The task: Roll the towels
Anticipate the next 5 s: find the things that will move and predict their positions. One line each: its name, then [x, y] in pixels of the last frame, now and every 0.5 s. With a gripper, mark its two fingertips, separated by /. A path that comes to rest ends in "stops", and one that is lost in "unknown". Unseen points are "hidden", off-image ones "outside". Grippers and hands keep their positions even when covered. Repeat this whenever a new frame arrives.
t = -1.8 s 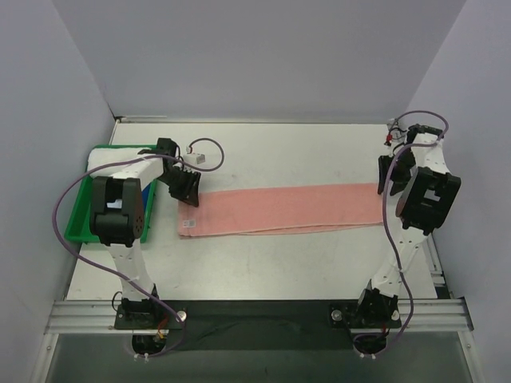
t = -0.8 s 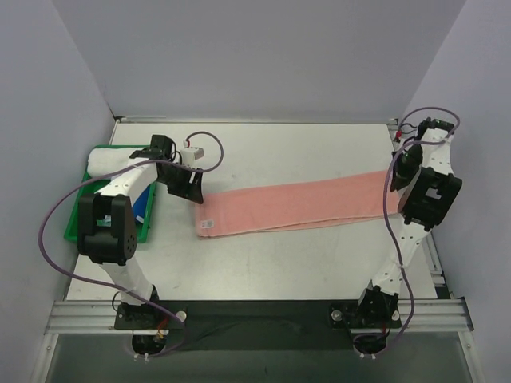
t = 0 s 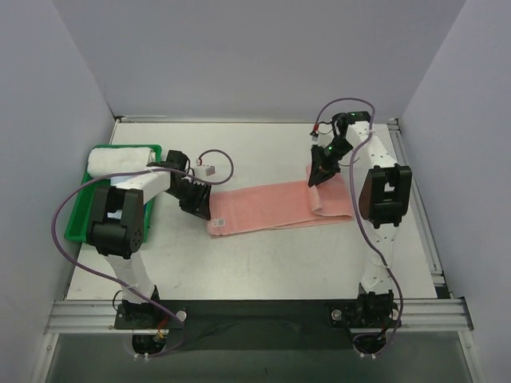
pink towel: [282, 205] [277, 206] [272, 208] [271, 208] [271, 211] [269, 212] [267, 212] [260, 199] [257, 193] [255, 192] [256, 198]
robot's left gripper: [203, 216]/[210, 218] [203, 218]/[212, 220] [203, 218]/[212, 220] [207, 212]/[213, 214] [213, 217]/[215, 218] [216, 162]/[223, 165] [237, 195]/[242, 197] [236, 170]/[243, 174] [234, 180]/[242, 192] [257, 236]/[259, 253] [257, 249]/[258, 250]
robot's right gripper: [309, 186]/[311, 186] [284, 196]/[286, 197] [275, 201]/[278, 202] [295, 178]/[299, 179] [311, 200]/[313, 200] [296, 212]/[303, 213] [307, 228]/[312, 229] [282, 242]/[288, 244] [278, 191]/[283, 192] [261, 203]/[267, 204] [262, 207]/[268, 209]

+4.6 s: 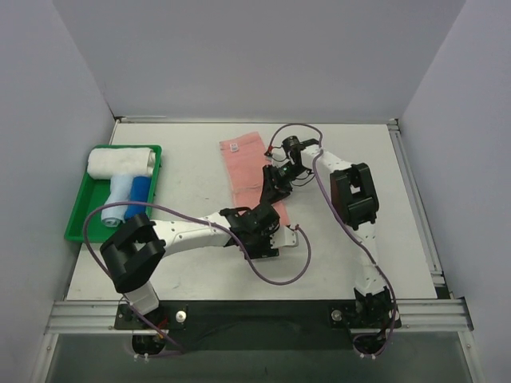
pink towel: [255, 192] [256, 199] [259, 219] [258, 213] [257, 210] [254, 208] [252, 204] stops
robot's left gripper: [257, 237]/[258, 254] [257, 256]/[257, 256] [259, 263]/[259, 263] [252, 224]/[252, 224] [249, 222]/[249, 222] [246, 220]/[246, 220] [242, 219]/[244, 222] [234, 199]/[236, 203] [241, 223]/[242, 223] [238, 198]/[244, 212] [244, 231]/[244, 253]
robot's right gripper: [261, 203]/[267, 205] [263, 212]/[269, 213] [269, 186]/[284, 187] [282, 189]/[296, 191] [278, 211]/[288, 216] [280, 207]/[284, 209] [266, 219]/[270, 222] [267, 223]/[270, 226] [266, 224]/[270, 227] [265, 220]/[271, 223] [258, 225]/[262, 227]

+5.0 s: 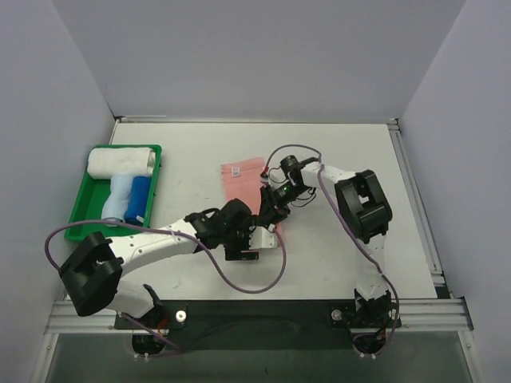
pink towel: [252, 203] [252, 208] [252, 211] [250, 216] [248, 219] [248, 220] [248, 223] [251, 227] [254, 227] [253, 223] [255, 218]
robot's left gripper: [244, 231]/[244, 253] [247, 236]/[246, 245] [246, 248]/[246, 249] [246, 251]/[247, 251] [242, 256]/[242, 256] [241, 256]/[242, 255] [228, 239]/[230, 239] [206, 193]/[208, 195] [211, 220]/[215, 234] [243, 241]/[239, 259] [246, 247]/[246, 247]
robot's right gripper: [258, 225]/[262, 227] [258, 230]/[262, 232] [303, 184]/[315, 185] [317, 235]/[327, 219] [266, 259]/[268, 239] [258, 254]/[259, 250] [253, 254]/[254, 251] [263, 263]/[265, 261] [259, 259]/[261, 259] [255, 253]/[257, 254] [259, 242]/[261, 244]

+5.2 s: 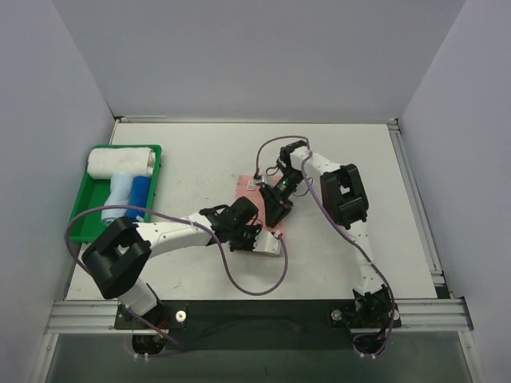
pink towel: [258, 215] [259, 219] [256, 219] [253, 218] [249, 216] [246, 220] [248, 238] [248, 238] [248, 238] [249, 237] [251, 235]
robot's left gripper: [251, 247]/[251, 247] [250, 248]/[250, 248] [250, 244]/[250, 244] [248, 244]/[249, 244] [245, 244]/[246, 243] [228, 219]/[230, 220] [187, 181]/[191, 185] [229, 233]/[228, 252] [245, 244]/[242, 261] [241, 249]/[240, 256] [248, 247]/[247, 253]
robot's right gripper: [267, 226]/[271, 227] [304, 192]/[311, 187] [289, 244]/[294, 229] [258, 256]/[259, 236] [259, 245]/[258, 241] [254, 252]/[254, 248] [256, 257]/[257, 256] [254, 256]/[256, 256] [252, 253]/[255, 254] [250, 241]/[255, 244] [274, 197]/[281, 198]

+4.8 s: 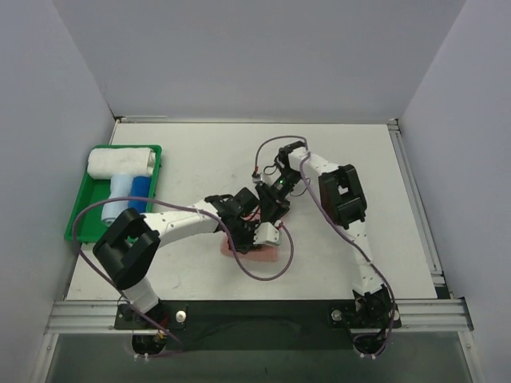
robot's left gripper: [247, 247]/[246, 254] [248, 246]/[248, 250] [246, 249]/[247, 250] [243, 251]/[245, 251] [239, 249]/[241, 249] [196, 169]/[200, 174] [199, 200]/[203, 218] [238, 225]/[232, 246] [246, 234]/[243, 241] [247, 235]/[246, 241] [247, 242]/[248, 244]
robot's right gripper: [262, 223]/[269, 225] [308, 183]/[321, 176] [284, 252]/[289, 226] [254, 259]/[255, 236] [252, 252]/[253, 247] [250, 248]/[251, 243] [247, 243]/[248, 242] [247, 244]/[248, 243] [251, 238]/[254, 238] [284, 183]/[292, 179] [317, 186]/[328, 173]

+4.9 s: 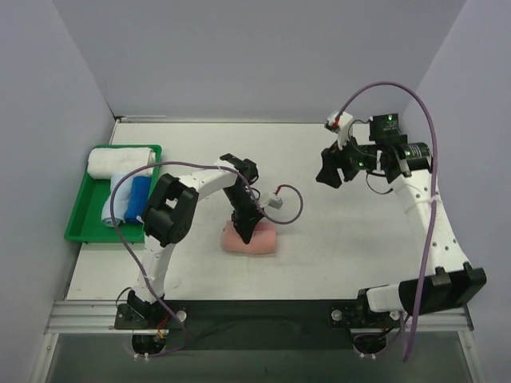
pink towel: [249, 238] [247, 244] [246, 247] [244, 245] [238, 242] [236, 242] [237, 246] [238, 242] [241, 238] [240, 232] [241, 234]
robot's left gripper: [247, 242]/[248, 245] [244, 247]/[245, 247] [244, 246]/[246, 246] [233, 241]/[238, 240] [180, 178]/[188, 180] [190, 175]/[204, 201] [234, 232]/[229, 258] [237, 232]/[234, 246] [237, 230]/[237, 243] stops
robot's right gripper: [316, 178]/[327, 166] [278, 240]/[281, 222] [258, 257]/[257, 238] [252, 248]/[252, 243] [249, 247]/[249, 243] [247, 246]/[248, 245] [248, 246]/[249, 247] [247, 239]/[251, 240] [269, 210]/[278, 213] [256, 229]/[263, 229] [258, 231]/[260, 231]

